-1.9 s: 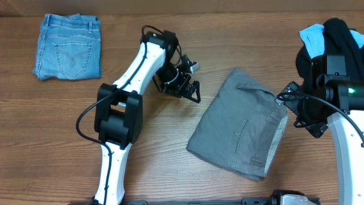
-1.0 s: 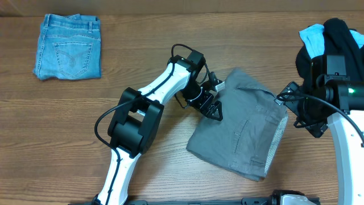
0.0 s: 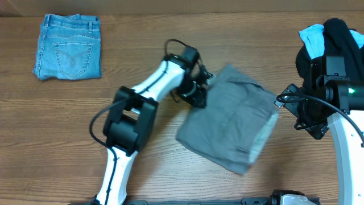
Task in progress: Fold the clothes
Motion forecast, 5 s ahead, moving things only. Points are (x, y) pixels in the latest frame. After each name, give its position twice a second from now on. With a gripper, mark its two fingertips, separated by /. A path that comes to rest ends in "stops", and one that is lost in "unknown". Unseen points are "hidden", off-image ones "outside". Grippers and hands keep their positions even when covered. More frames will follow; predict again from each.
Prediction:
folded grey shorts: (229, 118) (212, 112) (212, 112) (212, 112) (212, 112) (217, 115) (199, 101) (158, 72) (134, 54) (112, 40) (91, 39)
robot's left gripper: (196, 101)/(201, 104) (143, 68)/(150, 69) (166, 77)/(181, 84) (183, 89)/(197, 99) (185, 92)/(198, 101) (191, 98)/(194, 100) (174, 83)/(174, 83) (129, 54)/(130, 54) (108, 36)/(109, 36) (88, 24)/(88, 24) (66, 27)/(66, 27)

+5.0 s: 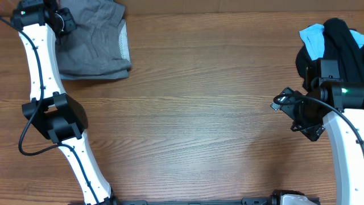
folded grey shorts: (91, 39) (88, 38) (81, 35) (65, 34) (67, 35) (73, 45) stops
robot's left gripper: (66, 27)/(66, 27) (62, 24)/(62, 24) (48, 20)/(48, 20) (25, 15)/(26, 15) (26, 20)/(27, 19) (6, 28)/(30, 23) (45, 17)/(46, 17) (60, 38)/(60, 38) (49, 40)/(59, 37) outside outside
robot's right gripper: (276, 109)/(301, 129) (275, 108)/(301, 129) (275, 108)/(301, 129) (275, 110)/(302, 131) (275, 114)/(302, 135) (275, 116)/(302, 137) (275, 116)/(302, 137) (275, 117)/(302, 138) (275, 115)/(302, 136) (287, 121)/(316, 145) (309, 166)/(339, 187)

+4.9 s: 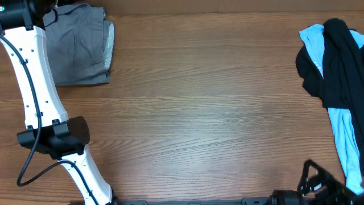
robot's right gripper: (307, 161)/(337, 183) (309, 166)/(339, 187) (313, 160)/(344, 180) (312, 135)/(344, 149) (284, 111)/(314, 116) (274, 110)/(303, 110) (277, 109)/(306, 107) (272, 110)/(300, 108) (264, 113)/(291, 114) (261, 115)/(288, 116) (261, 115)/(288, 116)

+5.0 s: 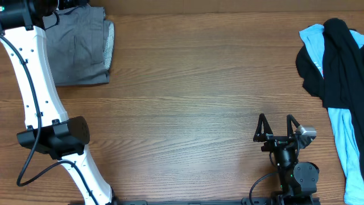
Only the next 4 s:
robot's left gripper: outside outside (85, 4)/(123, 5) (98, 109)/(131, 111) (97, 116)/(129, 119) (100, 114)/(132, 118) (95, 121)/(125, 120) stops

